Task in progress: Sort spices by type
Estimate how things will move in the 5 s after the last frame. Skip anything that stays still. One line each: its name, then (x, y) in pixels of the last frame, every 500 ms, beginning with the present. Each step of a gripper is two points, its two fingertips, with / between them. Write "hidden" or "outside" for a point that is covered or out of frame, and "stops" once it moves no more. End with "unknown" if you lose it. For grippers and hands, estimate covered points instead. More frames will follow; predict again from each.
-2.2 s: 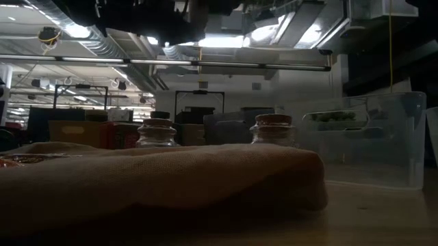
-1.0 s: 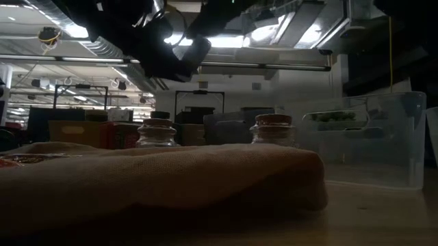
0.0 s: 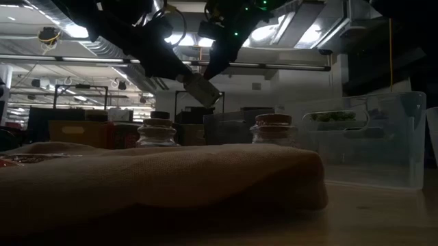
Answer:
pale spice jar with white cap: (201, 90) (200, 83) (208, 87) (211, 111) (208, 124) (206, 135) stops
robot's left gripper: (186, 78)/(189, 74) (190, 72)/(193, 67) (202, 61)/(206, 56) (206, 102)/(211, 100) (202, 124)/(208, 123) (204, 123)/(211, 122) (197, 92)/(204, 90) (179, 75)/(185, 70) (174, 92)/(180, 88) stops
robot's right gripper: (204, 81)/(205, 80) (205, 75)/(207, 73) (228, 19)/(231, 21) (260, 6)/(262, 12) (260, 23)/(262, 28) (262, 30)/(263, 35) (264, 48)/(264, 55) (263, 110)/(264, 113) (283, 139)/(286, 140) (281, 143)/(282, 146) (282, 158)/(283, 159)

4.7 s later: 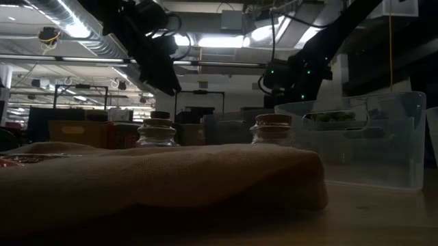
red-orange spice packet: hidden hidden hidden hidden (250, 109) (238, 95) (225, 81) (215, 70) (215, 71) (211, 74) (181, 95)
robot's left gripper: (174, 94)/(180, 91) (176, 93)/(181, 89) (176, 93)/(181, 89) (187, 82)/(192, 78) (204, 62)/(207, 51) (202, 64)/(207, 51) (197, 71)/(202, 58) (200, 66)/(202, 57) (201, 62)/(201, 61) (201, 62)/(201, 62) (203, 67)/(203, 67)
robot's right gripper: (282, 152)/(282, 153) (283, 159)/(283, 159) (283, 158)/(283, 158) (287, 136)/(287, 136) (258, 108)/(258, 108) (238, 91)/(238, 90) (227, 75)/(226, 73) (223, 71)/(222, 69) (223, 71)/(222, 69) (223, 74)/(222, 67) (234, 70)/(235, 60)

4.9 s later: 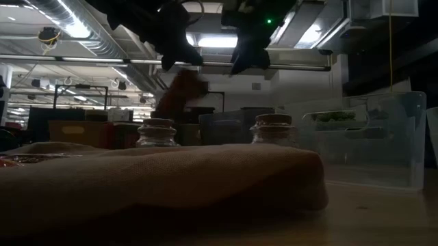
red-orange spice packet: (181, 95) hidden hidden hidden hidden hidden (188, 111) (193, 82) (200, 59) (206, 51) (211, 38)
robot's left gripper: (202, 63)/(202, 63) (203, 78)/(203, 77) (196, 102)/(193, 97) (192, 143)/(186, 145) (189, 158)/(183, 162) (186, 158)/(186, 159) (188, 133)/(188, 133) (204, 71)/(204, 70) (214, 50)/(214, 50) (218, 41)/(217, 40) (226, 24)/(225, 23)
robot's right gripper: (233, 72)/(233, 62) (242, 76)/(240, 70) (245, 78)/(243, 72) (252, 64)/(250, 59) (254, 62)/(252, 57) (255, 63)/(252, 58) (254, 59)/(249, 59) (241, 55)/(235, 54) (224, 55)/(217, 52) (223, 55)/(217, 55) (221, 60)/(221, 60)

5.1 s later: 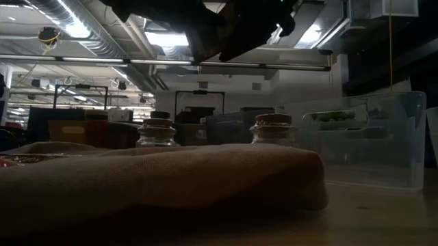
red-orange spice packet: (212, 36) (211, 37) (212, 41) (213, 43) (252, 69) (270, 102) hidden hidden hidden hidden hidden
robot's left gripper: (226, 25)/(225, 24) (225, 28)/(224, 27) (223, 33)/(222, 32) (224, 35)/(221, 33) (224, 49)/(221, 42) (210, 68)/(205, 62) (208, 71)/(202, 65) stops
robot's right gripper: (221, 60)/(221, 60) (222, 58)/(218, 58) (222, 50)/(215, 52) (219, 54)/(219, 54) (260, 77)/(260, 77) (277, 114)/(276, 114) (281, 139)/(279, 139) (280, 140)/(278, 139) (282, 140)/(278, 139) (289, 138)/(281, 136) (265, 119)/(260, 117)

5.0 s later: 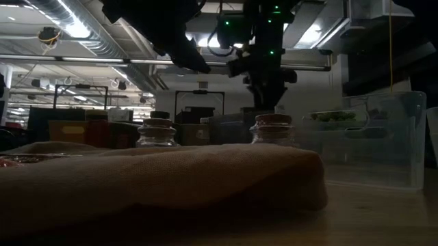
robot's left gripper: (207, 71)/(203, 64) (207, 71)/(203, 64) (162, 77)/(160, 65) (115, 100)/(121, 91) (111, 113)/(118, 105) (79, 110)/(78, 100) (79, 111)/(80, 101) (85, 119)/(86, 111) (84, 121)/(87, 115) (75, 126)/(78, 120) (73, 128)/(76, 123)
robot's right gripper: (265, 119)/(260, 117) (266, 117)/(261, 111) (275, 98)/(271, 94) (278, 80)/(274, 79) (276, 79)/(272, 79) (267, 75)/(264, 77) stops

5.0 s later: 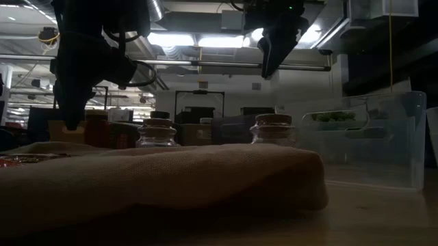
robot's left gripper: (73, 128)/(76, 123) (74, 128)/(76, 123) (86, 128)/(93, 124) (91, 123)/(98, 116) (96, 126)/(108, 113) (101, 136)/(112, 127) (103, 149)/(112, 143) (109, 148)/(116, 145) (104, 138)/(114, 137) (108, 144)/(119, 139) (108, 144)/(118, 140)
robot's right gripper: (267, 75)/(264, 77) (253, 70)/(251, 72) (240, 64)/(240, 66) (237, 63)/(237, 65) stops

